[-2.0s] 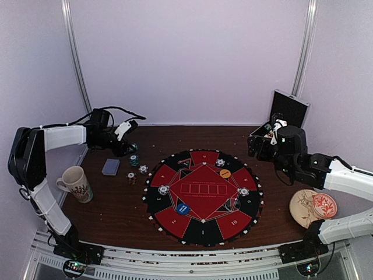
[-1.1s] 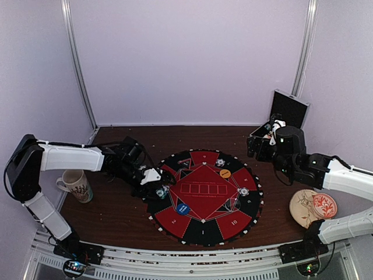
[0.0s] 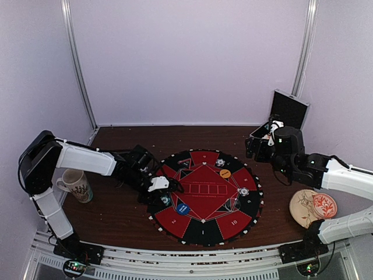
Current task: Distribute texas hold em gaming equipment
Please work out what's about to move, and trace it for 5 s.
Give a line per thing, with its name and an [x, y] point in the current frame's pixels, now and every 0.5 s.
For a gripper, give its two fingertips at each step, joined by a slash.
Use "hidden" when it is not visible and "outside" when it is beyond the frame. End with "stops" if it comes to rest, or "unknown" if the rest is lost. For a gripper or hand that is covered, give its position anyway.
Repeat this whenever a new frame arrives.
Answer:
left gripper: [163, 205]/[168, 197] [163, 205]/[168, 197] [163, 206]/[169, 198] [164, 207]/[169, 198] [161, 201]/[167, 190] [149, 175]/[155, 165] [136, 160]/[141, 154] [133, 162]/[139, 156] stops

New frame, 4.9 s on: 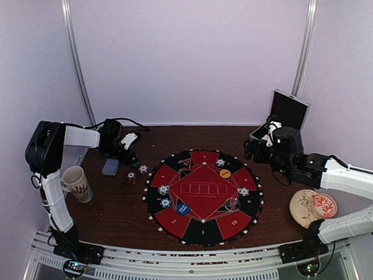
green poker chip stack: [134, 159] [134, 159] [132, 151] [161, 155] [196, 172] [209, 193] [209, 195] [209, 195] hidden hidden hidden
left gripper: [132, 163]/[138, 156] [132, 163]/[137, 156] [131, 155]/[136, 149] [159, 159]/[164, 153] [195, 177]/[199, 170] [209, 198]/[211, 190] [199, 187]/[202, 179] [188, 175]/[193, 168] [158, 169]/[165, 161] [135, 165]/[143, 157] [135, 164]/[143, 156]
right gripper: [247, 158]/[255, 161] [247, 158]/[255, 161] [247, 159]/[255, 162] [247, 159]/[255, 162] [247, 158]/[255, 161] [248, 158]/[256, 160] [239, 160]/[246, 164] [230, 162]/[235, 168] [210, 179]/[217, 187] [195, 193]/[203, 204] [197, 196]/[205, 206]

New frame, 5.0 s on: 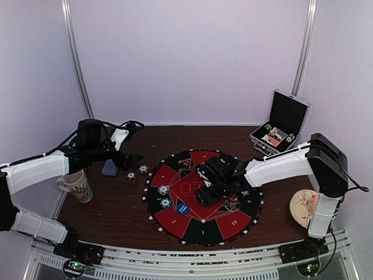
right gripper: [197, 196]/[205, 206] [199, 196]/[206, 205] [201, 196]/[208, 204] [203, 195]/[210, 204] [211, 186]/[217, 193] [223, 167]/[228, 173] [224, 156]/[229, 161] [221, 155]/[228, 160] [222, 155]/[230, 160] [228, 148]/[235, 152] [234, 141]/[239, 144]

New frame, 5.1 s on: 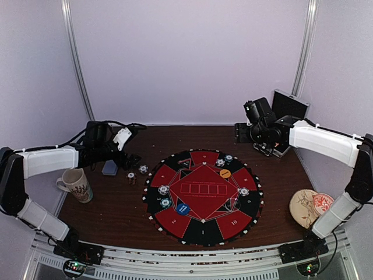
green poker chip: hidden hidden hidden hidden hidden [134, 160] [134, 160] [135, 157] [136, 151] [160, 158] [203, 176]
green poker chip: hidden hidden hidden hidden hidden [134, 161] [134, 161] [135, 158] [136, 152] [152, 161] [181, 183]
left gripper: [133, 165]/[141, 157] [133, 166]/[140, 158] [133, 166]/[140, 159] [133, 166]/[139, 160] [132, 166]/[139, 160] [132, 166]/[138, 159] [132, 165]/[138, 159] [132, 162]/[138, 156] [134, 156]/[138, 149] [158, 163]/[162, 156] [201, 182]/[204, 173]
right gripper: [236, 139]/[240, 142] [234, 150]/[239, 154] [232, 161]/[237, 166] [231, 167]/[236, 174] [231, 167]/[236, 174] [231, 167]/[236, 174] [231, 167]/[236, 174] [232, 167]/[236, 174] [232, 167]/[236, 174] [239, 165]/[245, 170] [253, 159]/[259, 164]

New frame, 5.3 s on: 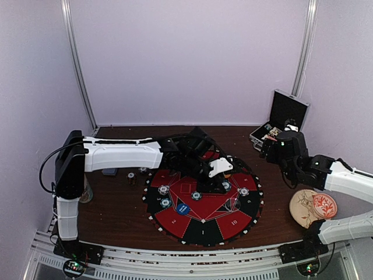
green poker chip: [226, 185] [211, 188] [196, 184] [197, 188] [197, 192] [197, 193] [197, 194] [197, 194] hidden hidden hidden
left gripper: [224, 192]/[227, 182] [209, 194]/[212, 185] [195, 190]/[198, 181] [195, 193]/[198, 185] [196, 197]/[199, 189] [196, 199]/[200, 190] [196, 201]/[200, 191] [197, 202]/[200, 192] [197, 201]/[201, 193] [197, 200]/[201, 193] [200, 203]/[205, 195]

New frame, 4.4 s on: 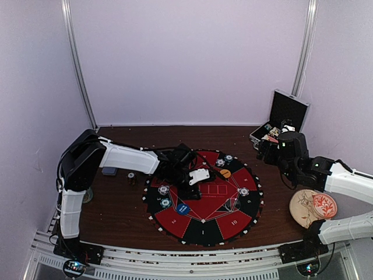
left gripper: [196, 200]/[200, 193] [200, 203]/[204, 195] [204, 205]/[208, 197] [199, 205]/[205, 197] [194, 204]/[201, 196] [195, 205]/[200, 196] [196, 207]/[200, 197] [196, 207]/[200, 197] [196, 207]/[200, 197] [196, 206]/[201, 198] [202, 212]/[206, 205]

